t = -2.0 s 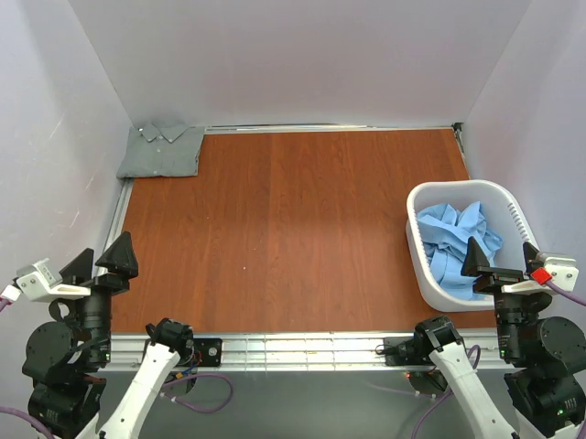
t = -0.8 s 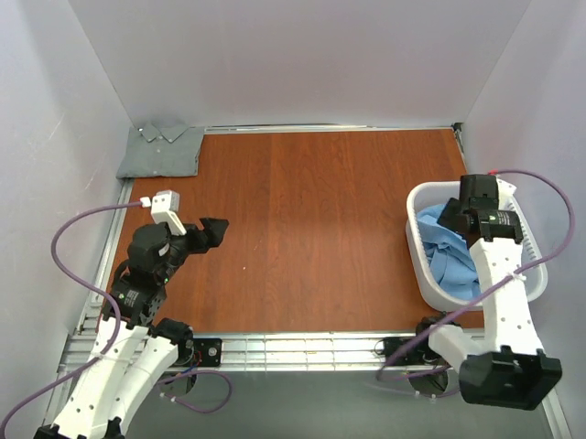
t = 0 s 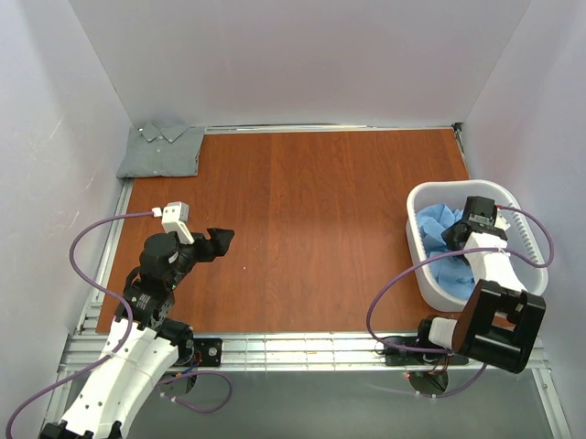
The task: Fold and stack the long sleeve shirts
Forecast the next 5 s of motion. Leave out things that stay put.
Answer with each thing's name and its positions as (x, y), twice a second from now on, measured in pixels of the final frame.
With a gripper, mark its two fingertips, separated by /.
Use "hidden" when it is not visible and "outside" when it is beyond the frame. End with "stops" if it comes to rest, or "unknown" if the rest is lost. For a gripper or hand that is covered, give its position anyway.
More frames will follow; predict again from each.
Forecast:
light blue long sleeve shirt: (458, 248) (475, 199) (370, 182) (277, 216) (271, 236) (271, 236) (271, 236) (273, 224) (281, 184) (289, 210) (288, 218)
robot's left gripper: (210, 238)/(237, 236) (187, 212)/(219, 207) (171, 206)/(206, 198) (178, 218)/(210, 210) (203, 256)/(230, 243) (210, 257)/(235, 248) (216, 258)/(239, 252) (235, 257)/(235, 257) (214, 139)/(214, 139) (205, 214)/(205, 214) (207, 232)/(207, 232)
robot's right gripper: (451, 247)/(451, 247) (492, 173)/(492, 173) (401, 59)/(401, 59) (298, 220)/(320, 210) (319, 247)/(337, 237) (316, 255)/(332, 246) (313, 251)/(326, 244) (323, 235)/(323, 235) (359, 134)/(359, 134) (349, 235)/(365, 227) (333, 270)/(348, 258)

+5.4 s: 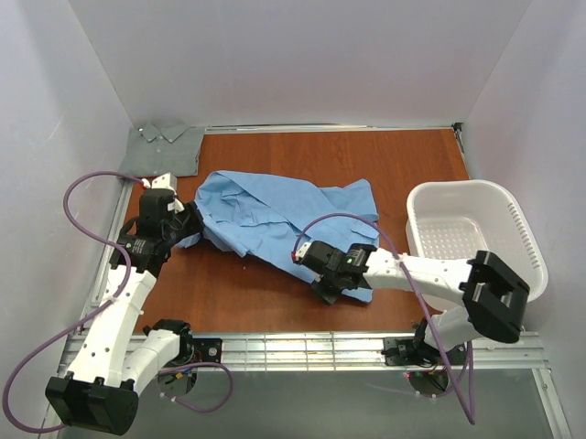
light blue long sleeve shirt: (287, 225) (258, 200) (239, 192) (237, 202) (243, 217) (254, 227) (272, 230) stops
robot's left gripper: (206, 226)/(206, 226) (186, 192)/(186, 192) (125, 89)/(125, 89) (79, 100)/(79, 100) (30, 103)/(30, 103) (189, 143)/(189, 143) (208, 154)/(224, 150) (189, 186)/(215, 173) (198, 251)/(221, 236) (216, 251)/(238, 237) (228, 258)/(248, 254)
robot's right gripper: (323, 297)/(338, 281) (332, 248)/(332, 248) (359, 145)/(359, 145) (372, 151)/(372, 151) (364, 148)/(364, 148) (372, 149)/(372, 149) (357, 155)/(374, 148) (309, 225)/(325, 213) (305, 284)/(316, 272) (314, 264)/(325, 253) (311, 261)/(325, 251)

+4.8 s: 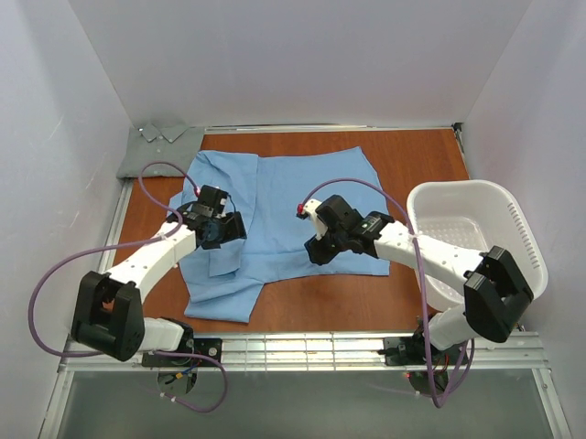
robot's left gripper: (225, 251)/(249, 243) (241, 259)/(241, 259) (290, 148)/(306, 145) (201, 189)/(224, 176) (179, 224)/(202, 210) (188, 237)/(210, 224) stops
robot's right gripper: (310, 258)/(324, 247) (312, 265)/(326, 254) (319, 253)/(334, 242) (273, 298)/(279, 280) (232, 326)/(233, 311) (238, 305)/(238, 305) (266, 204)/(270, 201) (252, 259)/(261, 250) (246, 280)/(255, 277) (242, 285)/(251, 284) (239, 285)/(247, 286)

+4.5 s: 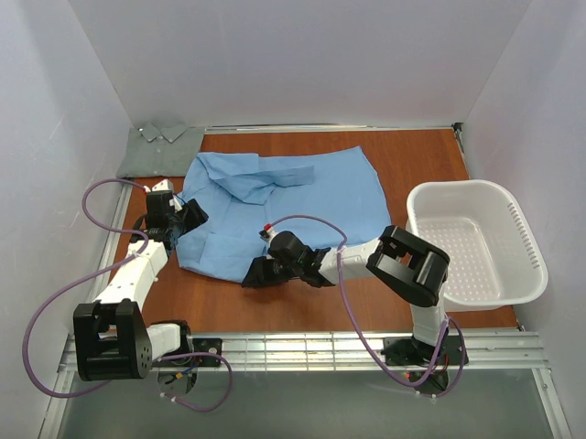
robot's left gripper: (190, 233)/(211, 221) (190, 233)/(211, 221) (190, 232)/(211, 221) (190, 232)/(211, 220) (188, 231)/(209, 219) (183, 230)/(205, 218) (182, 232)/(203, 219) (183, 233)/(204, 220) (186, 264)/(203, 246) (190, 287)/(203, 265) (191, 293)/(201, 273)
robot's right gripper: (240, 286)/(248, 286) (240, 282)/(247, 283) (236, 280)/(242, 279) (232, 277)/(232, 277) (217, 279)/(217, 279) (209, 278)/(209, 278) (233, 228)/(233, 228) (283, 195)/(292, 195) (355, 250)/(371, 252) (365, 260)/(382, 269) (366, 266)/(382, 275)

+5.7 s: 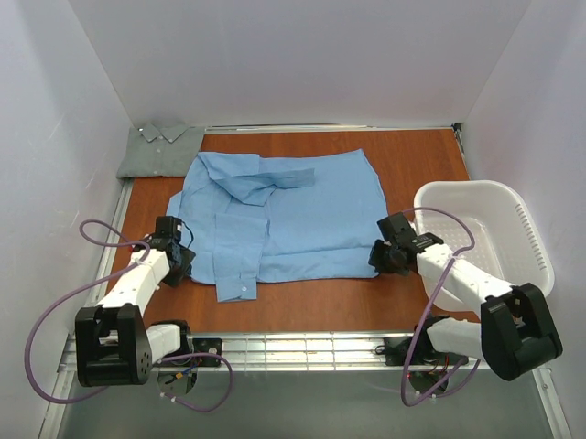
light blue long sleeve shirt: (277, 220) (277, 207) (284, 200) (283, 201) (283, 201) (283, 201) (283, 201) (281, 203) stops
robot's left gripper: (196, 278)/(196, 278) (187, 249)/(187, 249) (194, 235)/(194, 235) (191, 236)/(204, 222) (180, 231)/(198, 212) (177, 247)/(192, 230) (186, 249)/(193, 242) (178, 253)/(182, 250) (169, 238)/(190, 219) (214, 234)/(235, 216) (232, 229)/(240, 222)
robot's right gripper: (373, 267)/(373, 267) (372, 241)/(372, 241) (370, 218)/(370, 218) (361, 211)/(373, 212) (351, 204)/(366, 205) (344, 218)/(356, 220) (346, 226)/(357, 229) (354, 232)/(365, 235) (311, 209)/(325, 203) (302, 227)/(315, 220) (314, 244)/(327, 238)

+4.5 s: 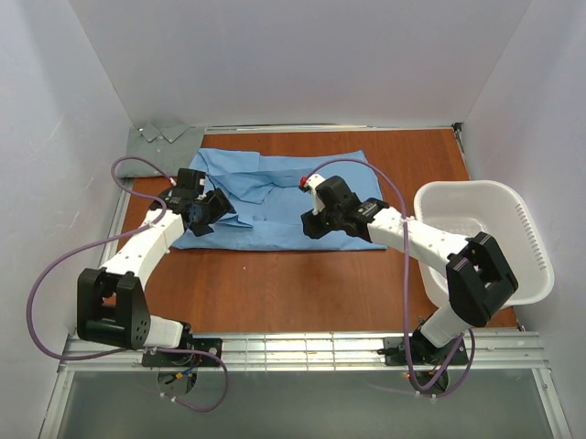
light blue long sleeve shirt: (278, 203) (278, 203) (278, 203) (277, 200) (273, 195) (270, 190) (272, 198) (274, 203) stops
robot's left gripper: (218, 234)/(239, 217) (235, 226)/(239, 223) (239, 167)/(239, 167) (244, 142)/(244, 142) (243, 108)/(243, 108) (247, 82)/(247, 82) (274, 139)/(274, 139) (331, 194)/(333, 193) (327, 212)/(351, 206) (232, 210)/(257, 198) (198, 238)/(214, 223)
robot's right gripper: (304, 230)/(317, 223) (314, 245)/(328, 238) (314, 241)/(328, 234) (318, 239)/(333, 234) (320, 239)/(334, 233) (320, 238)/(334, 233) (323, 237)/(338, 232) (347, 225)/(363, 225) (354, 228)/(373, 231) (332, 208)/(351, 212) (340, 233)/(348, 236)

